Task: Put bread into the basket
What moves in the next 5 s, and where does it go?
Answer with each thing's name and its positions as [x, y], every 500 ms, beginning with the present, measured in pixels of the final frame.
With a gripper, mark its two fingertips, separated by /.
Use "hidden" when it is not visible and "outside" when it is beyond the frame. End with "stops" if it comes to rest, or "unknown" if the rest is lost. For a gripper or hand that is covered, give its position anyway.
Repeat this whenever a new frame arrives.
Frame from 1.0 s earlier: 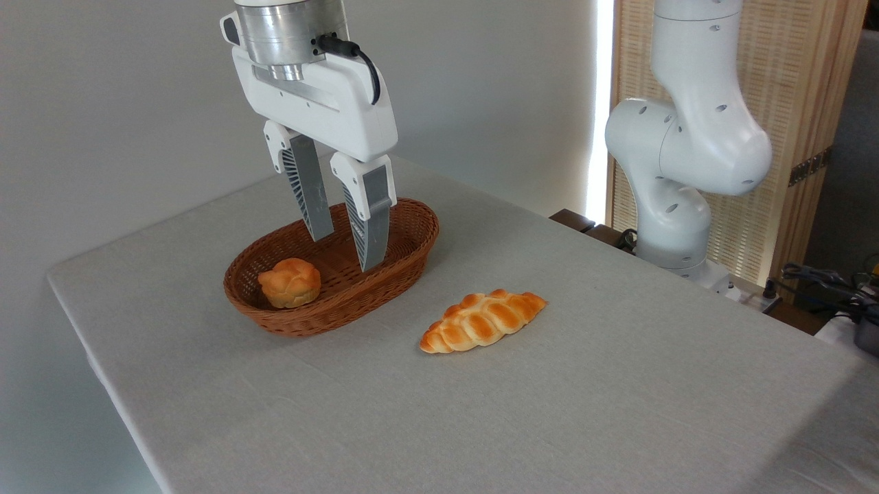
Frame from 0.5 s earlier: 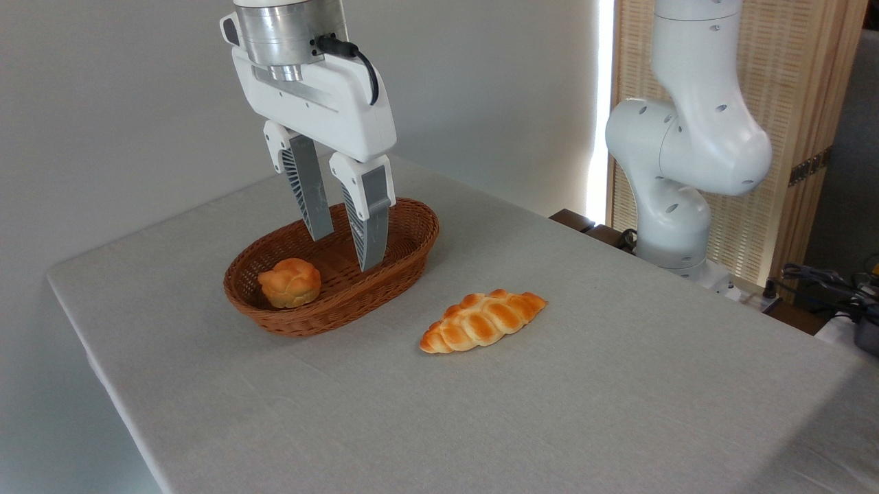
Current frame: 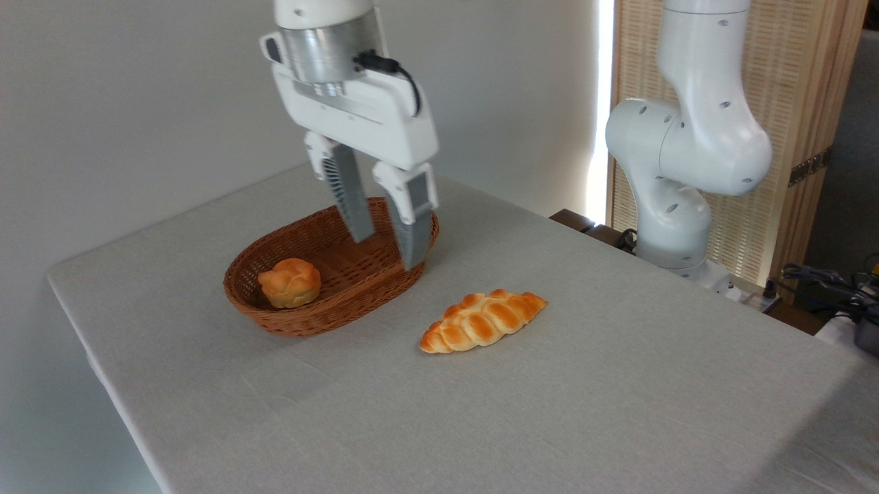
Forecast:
long braided bread: [482, 321] [482, 321] [482, 321] [482, 321] [482, 321] [482, 322] [482, 322] [467, 317] [449, 310] [401, 254] [380, 241]
white gripper with gray fingers: [364, 239]/[415, 266] [413, 234]/[459, 263] [448, 241]/[489, 271] [461, 263]/[497, 295] [470, 288]/[503, 318] [467, 302]/[500, 331] [467, 302]/[500, 331] [457, 298]/[483, 322] [444, 294]/[463, 310] [394, 238]/[413, 253] [370, 221]/[392, 237]

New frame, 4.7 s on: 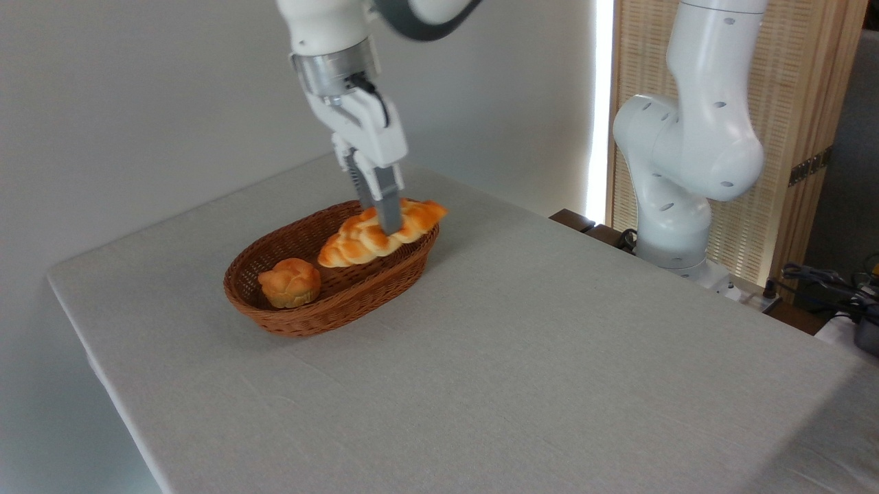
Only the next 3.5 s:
long braided bread: [382, 232] [378, 247] [374, 263] stops
white gripper with gray fingers: [374, 215]/[393, 231] [367, 224]/[392, 242] [361, 233]/[392, 253] [353, 225]/[391, 249] [344, 212]/[391, 242] [337, 217]/[390, 248] [336, 225]/[388, 254] [334, 223]/[383, 252]

